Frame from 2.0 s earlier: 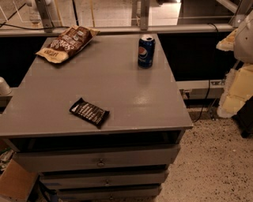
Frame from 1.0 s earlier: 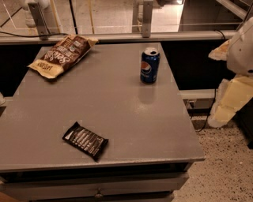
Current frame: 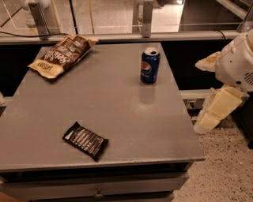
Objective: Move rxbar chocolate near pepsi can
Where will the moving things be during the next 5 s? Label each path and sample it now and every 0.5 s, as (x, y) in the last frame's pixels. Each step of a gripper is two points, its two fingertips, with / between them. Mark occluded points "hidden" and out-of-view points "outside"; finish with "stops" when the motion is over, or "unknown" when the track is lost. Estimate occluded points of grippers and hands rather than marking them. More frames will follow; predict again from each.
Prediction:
black rxbar chocolate bar: (85, 141) (85, 141) (85, 141) (85, 141) (85, 141) (85, 141) (84, 142) (82, 143) stops
robot gripper with cream fingers: (196, 65)/(198, 131) (171, 73)/(172, 138) (148, 88)/(147, 156) (128, 101)/(124, 173) (111, 111)/(105, 183) (100, 115)/(92, 181) (94, 127)/(89, 165) (93, 139)/(91, 151) (97, 144)/(97, 147) (104, 137)/(104, 141) (107, 135)/(107, 138)

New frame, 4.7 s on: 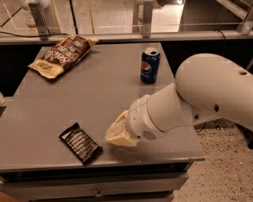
black rxbar chocolate bar: (81, 144) (81, 144) (81, 144) (81, 144) (81, 144) (79, 145) (78, 146) (77, 146) (78, 146) (85, 143) (100, 137)
robot gripper with cream fingers: (106, 135)/(106, 138) (107, 135)/(107, 138) (107, 130)/(104, 151) (105, 122)/(98, 170) (104, 115)/(92, 189) (96, 128)/(88, 179) (89, 142)/(84, 169) (85, 152)/(82, 161) (88, 152)/(86, 157) (96, 143)/(95, 147) (111, 118)/(110, 122)

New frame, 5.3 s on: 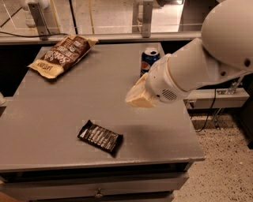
black rxbar chocolate bar: (100, 138) (100, 138) (100, 138) (100, 138) (100, 138) (100, 138) (100, 138) (100, 138) (100, 136) (101, 132) (102, 130)
robot gripper with cream fingers: (126, 97)/(126, 101) (142, 84)/(141, 88) (143, 88)/(142, 92) (131, 98)/(126, 117) (121, 97)/(106, 155) (114, 103)/(97, 161) (107, 109)/(89, 167) (109, 112)/(95, 159) (107, 122)/(99, 150) (105, 129)/(102, 142) (106, 129)/(104, 139)

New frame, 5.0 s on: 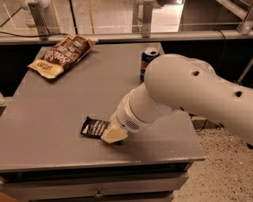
black rxbar chocolate bar: (102, 130) (127, 113) (153, 88) (154, 89) (156, 87) (156, 87) (152, 90) stops
robot gripper with cream fingers: (106, 129)/(104, 139) (131, 112)/(129, 122) (157, 86)/(154, 97) (158, 87)/(155, 97) (160, 86)/(157, 95) (160, 86)/(158, 95) (156, 88)/(154, 97) (155, 89)/(153, 97) (156, 88)/(154, 96) (159, 80)/(154, 98) (167, 65)/(154, 109)

